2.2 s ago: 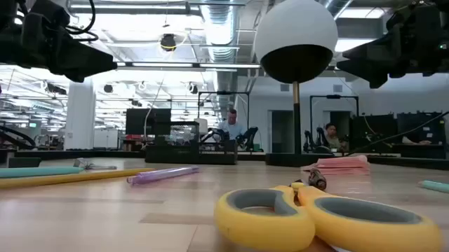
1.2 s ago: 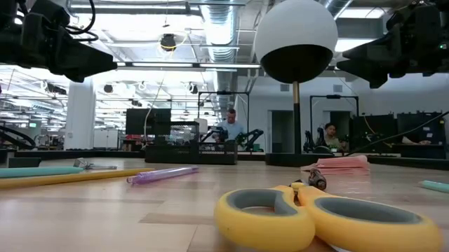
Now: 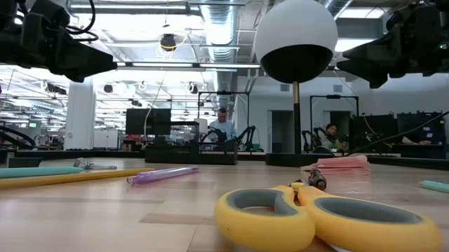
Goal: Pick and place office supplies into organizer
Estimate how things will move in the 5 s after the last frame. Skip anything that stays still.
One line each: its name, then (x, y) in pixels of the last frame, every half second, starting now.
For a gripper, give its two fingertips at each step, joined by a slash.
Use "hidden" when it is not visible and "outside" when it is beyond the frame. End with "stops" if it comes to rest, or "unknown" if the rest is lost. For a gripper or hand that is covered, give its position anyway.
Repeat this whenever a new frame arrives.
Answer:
robot's left gripper: (118, 69)/(113, 63) (118, 69)/(113, 63) (118, 69)/(113, 63) (119, 61)/(114, 54) (119, 60)/(112, 48) (120, 76)/(115, 62) (135, 78)/(132, 71) (108, 132)/(107, 130) (86, 147)/(84, 146) (88, 147)/(84, 147) (89, 165)/(83, 170)
robot's right gripper: (343, 57)/(337, 67) (343, 57)/(337, 67) (343, 57)/(337, 67) (343, 57)/(337, 67) (342, 55)/(337, 66) (336, 49)/(334, 60) (332, 41)/(329, 54) (314, 56)/(312, 66) (304, 86)/(303, 92) (300, 94)/(300, 100) (299, 90)/(298, 97)

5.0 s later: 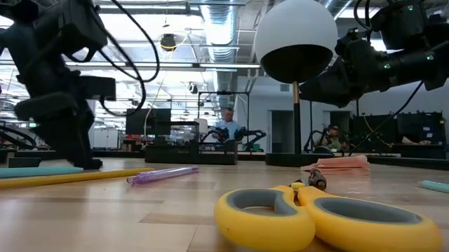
silver binder clip: (91, 165) (92, 165) (100, 163) hidden hidden hidden hidden hidden hidden hidden hidden
robot's left gripper: (89, 165)/(83, 170) (91, 168)/(88, 172) (91, 173)/(90, 175) (131, 148)/(132, 150) (165, 130)/(167, 132) (163, 143)/(168, 147) (165, 136)/(173, 140) (90, 114)/(98, 110) (23, 137)/(33, 141) (2, 142)/outside (28, 144)/(23, 153)
robot's right gripper: (299, 90)/(298, 97) (299, 89)/(298, 96) (299, 89)/(298, 96) (298, 88)/(298, 95) (298, 88)/(298, 95) (298, 89)/(298, 96) (299, 89)/(298, 96) (300, 95)/(300, 102) (303, 103)/(303, 110) stops

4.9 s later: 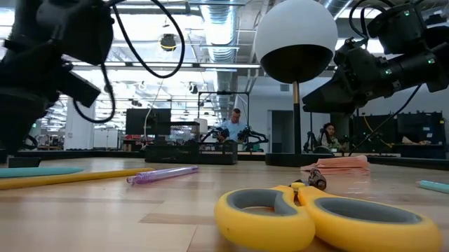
robot's left gripper: (18, 143)/(11, 152) (9, 136)/(18, 146) (8, 143)/(30, 150) (5, 142)/(36, 146) outside/(32, 163) (13, 152)/(43, 156) (9, 152)/(38, 157) (3, 163)/(33, 168) (5, 164)/(33, 170) (34, 163)/(48, 166) (98, 152)/(100, 152)
robot's right gripper: (302, 102)/(302, 109) (302, 102)/(302, 109) (302, 102)/(302, 109) (302, 103)/(302, 109) (299, 91)/(298, 97) (299, 91)/(298, 96) (299, 91)/(298, 96) (299, 91)/(298, 96) (299, 91)/(298, 96) (298, 89)/(298, 94) (297, 80)/(296, 87)

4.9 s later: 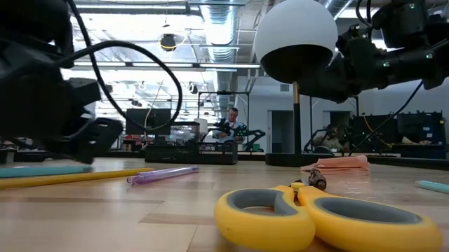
black binder clip: hidden hidden (44, 148) (44, 148) (44, 148) (44, 148) hidden hidden (105, 160) stops
robot's left gripper: (87, 159)/(90, 160) (79, 124)/(83, 126) (57, 143)/(68, 147) (58, 146)/(70, 148) (55, 136)/(58, 137) (34, 147)/(35, 147) (44, 162)/(44, 162) (118, 146)/(118, 146) (120, 147)/(121, 149) (105, 99)/(109, 102) (103, 114)/(111, 111)

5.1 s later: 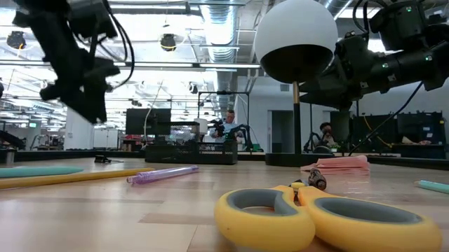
black binder clip: (105, 160) (105, 160) (105, 160) (105, 160) (107, 160) (127, 154) (150, 143) (167, 132) (167, 132) (170, 146) hidden
robot's left gripper: (98, 125)/(106, 123) (96, 145)/(107, 146) (94, 157)/(106, 161) (97, 159)/(109, 164) (101, 161)/(108, 164) (117, 159)/(125, 159) (154, 132)/(162, 131) (156, 129)/(163, 129) (158, 128)/(165, 127) (165, 146)/(174, 147) (171, 141)/(185, 143)

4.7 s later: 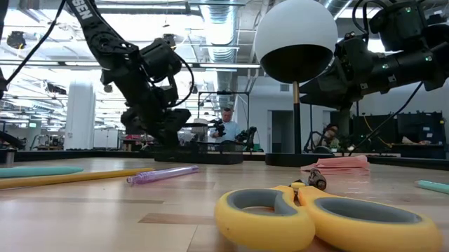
robot's left gripper: (168, 142)/(178, 144) (167, 140)/(179, 143) (137, 105)/(140, 99) (43, 58)/(13, 27) outside outside outside outside outside outside outside
robot's right gripper: (298, 92)/(299, 100) (301, 100)/(302, 108) (301, 101)/(302, 109) (302, 102)/(302, 111) (302, 103)/(303, 111) stops

